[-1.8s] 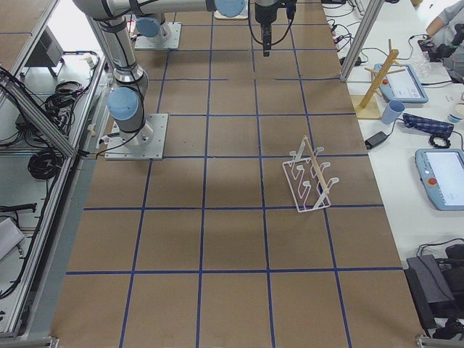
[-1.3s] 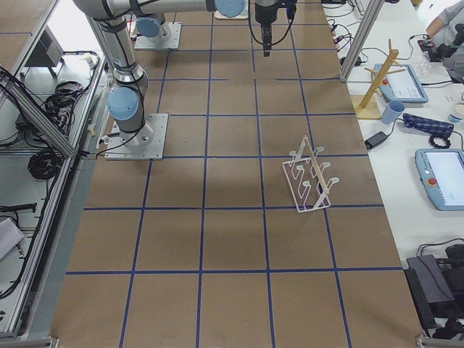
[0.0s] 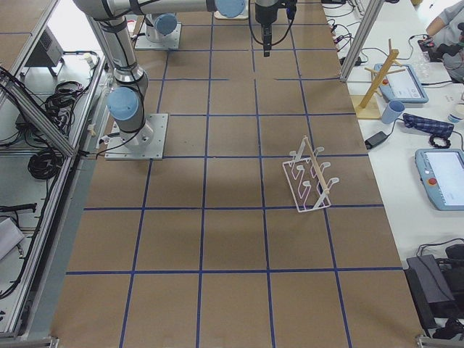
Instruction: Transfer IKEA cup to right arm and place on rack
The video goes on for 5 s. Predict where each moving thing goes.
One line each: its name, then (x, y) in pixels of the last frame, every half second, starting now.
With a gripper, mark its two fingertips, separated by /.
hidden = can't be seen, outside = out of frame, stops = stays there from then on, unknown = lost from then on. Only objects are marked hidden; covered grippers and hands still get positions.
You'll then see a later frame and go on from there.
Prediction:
robot's left gripper: outside outside outside outside outside/(242, 2) (246, 2)/(244, 3) outside outside outside (257, 5)/(257, 6) (248, 13)/(248, 13)
robot's right gripper: (266, 41)/(267, 57) (266, 41)/(267, 57) (266, 41)/(267, 56) (266, 41)/(267, 56) (266, 41)/(267, 56) (266, 41)/(267, 56) (265, 41)/(267, 56) (265, 41)/(267, 56) (266, 41)/(267, 57) (266, 45)/(269, 60) (267, 52)/(273, 67)

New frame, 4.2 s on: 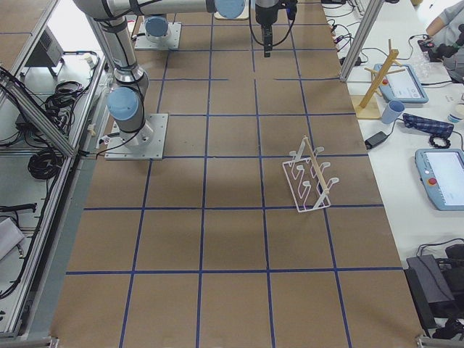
robot's left gripper: outside (255, 10)/(254, 10) (244, 12)/(244, 12) (239, 5)/(239, 4) (228, 0)/outside outside stops
robot's right gripper: (266, 42)/(268, 57) (266, 48)/(270, 63) (267, 53)/(274, 70) (261, 44)/(274, 62) (253, 7)/(271, 24) outside/(260, 1) outside outside outside outside outside

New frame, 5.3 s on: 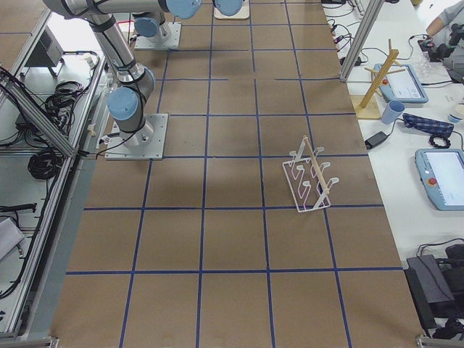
light blue cup: hidden hidden hidden hidden hidden hidden (269, 99) (276, 117) (285, 137) (291, 152) (291, 155)
robot's left gripper: outside outside outside outside (225, 5)/outside (230, 13)/outside (237, 9)/(240, 6) outside outside stops
robot's right gripper: outside outside outside outside outside (237, 28)/(253, 31) (260, 89)/(277, 92) (278, 136)/(295, 139) (284, 147)/(301, 150) stops

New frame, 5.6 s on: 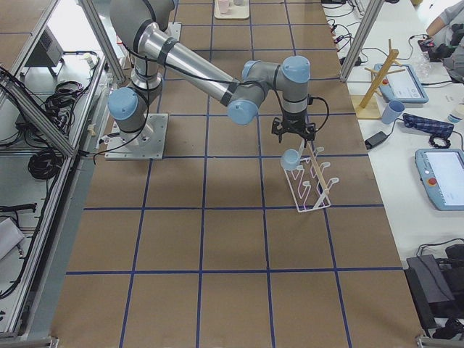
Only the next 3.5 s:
robot's right gripper: (282, 142)/(305, 147) (285, 122)/(307, 128) (272, 71)/(286, 81) (256, 53)/(259, 67) (260, 54)/(261, 68) stops

